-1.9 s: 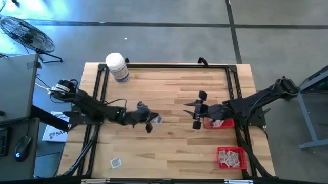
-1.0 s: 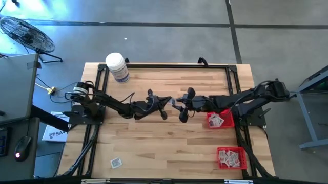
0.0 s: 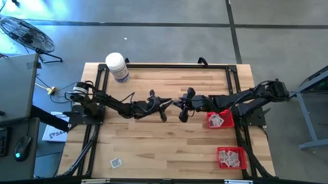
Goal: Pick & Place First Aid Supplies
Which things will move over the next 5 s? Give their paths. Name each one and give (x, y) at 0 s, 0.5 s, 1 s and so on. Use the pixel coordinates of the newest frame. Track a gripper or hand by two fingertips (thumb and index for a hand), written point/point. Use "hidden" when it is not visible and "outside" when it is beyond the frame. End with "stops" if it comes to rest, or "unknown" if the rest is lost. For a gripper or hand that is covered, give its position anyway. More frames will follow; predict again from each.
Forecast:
small white sachet: (173, 102) (182, 109) hidden hidden hidden hidden hidden hidden hidden hidden (217, 121)
robot's left gripper: (172, 99)/(173, 101) (155, 92)/(161, 98) (153, 98)/(158, 104) (153, 100)/(158, 105) (154, 100)/(158, 106) (154, 107)/(157, 114) (148, 119)/(150, 126) (148, 118)/(150, 126) (148, 118)/(150, 126) (148, 119)/(150, 127) (129, 143)/(131, 150)
robot's right gripper: (173, 103)/(173, 103) (181, 110)/(181, 110) (215, 112)/(215, 112) (214, 118)/(215, 117) (216, 123)/(217, 122) (208, 111)/(209, 110) (215, 120)/(216, 119) (217, 116)/(217, 116) (218, 119)/(218, 119) (218, 116)/(218, 116) (194, 106)/(194, 106)

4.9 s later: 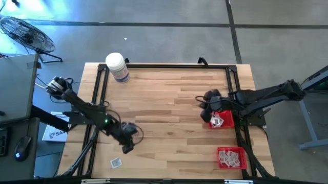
robot's left gripper: (133, 138)/(135, 145) (118, 151)/(122, 156) (117, 153)/(118, 159) (120, 160)/(120, 163) (119, 160)/(119, 163) (120, 163)/(121, 167) (118, 163)/(118, 166) (123, 162)/(122, 165) (122, 163)/(121, 167) (122, 164)/(121, 168) (121, 163)/(121, 164)
robot's right gripper: (199, 106)/(199, 106) (188, 104)/(188, 104) (189, 106)/(189, 106) (189, 104)/(189, 104) stops

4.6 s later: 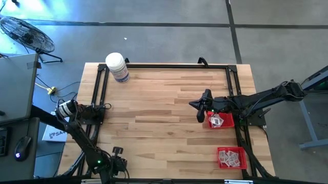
small white sachet: hidden hidden hidden (156, 116) (169, 109) (173, 109) (174, 109) hidden hidden hidden hidden
robot's left gripper: (122, 164)/(121, 168) (122, 162)/(122, 163) (135, 141)/(135, 141) (155, 110)/(155, 110) (167, 104)/(167, 104) (172, 105)/(172, 105) (170, 104)/(171, 106) (146, 95)/(149, 98) (138, 92)/(142, 94) stops
robot's right gripper: (189, 103)/(189, 103) (189, 102)/(189, 102) (185, 106)/(185, 106) (173, 116)/(173, 113) (172, 113)/(172, 109) (172, 111)/(172, 109) (173, 110)/(173, 109) (195, 104)/(195, 104) (222, 118)/(222, 118) (215, 123)/(215, 123) (217, 123)/(217, 122)

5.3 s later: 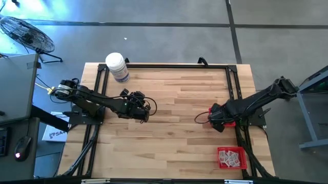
robot's left gripper: (139, 92)/(142, 94) (139, 92)/(142, 94) (139, 92)/(143, 94) (139, 92)/(143, 94) (139, 92)/(143, 95) (140, 94)/(143, 96) (154, 103)/(154, 103) (154, 102)/(154, 102) (147, 101)/(147, 101) (138, 99)/(138, 99) (133, 102)/(133, 102)
robot's right gripper: (222, 117)/(222, 117) (218, 118)/(218, 118) (221, 117)/(221, 117) (223, 115)/(223, 115) (217, 119)/(218, 117) (197, 115)/(198, 112) (188, 112)/(188, 112) (198, 102)/(198, 102) (205, 98)/(205, 98) (205, 102)/(205, 102) (205, 104)/(205, 104)

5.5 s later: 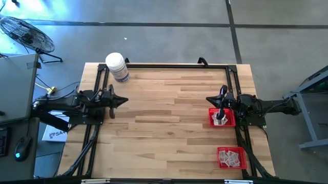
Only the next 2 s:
human hand: outside outside outside (23, 161)/(9, 151) (29, 156)/(23, 145)
robot's left gripper: (128, 99)/(128, 99) (129, 101)/(129, 101) (131, 107)/(131, 107) stops

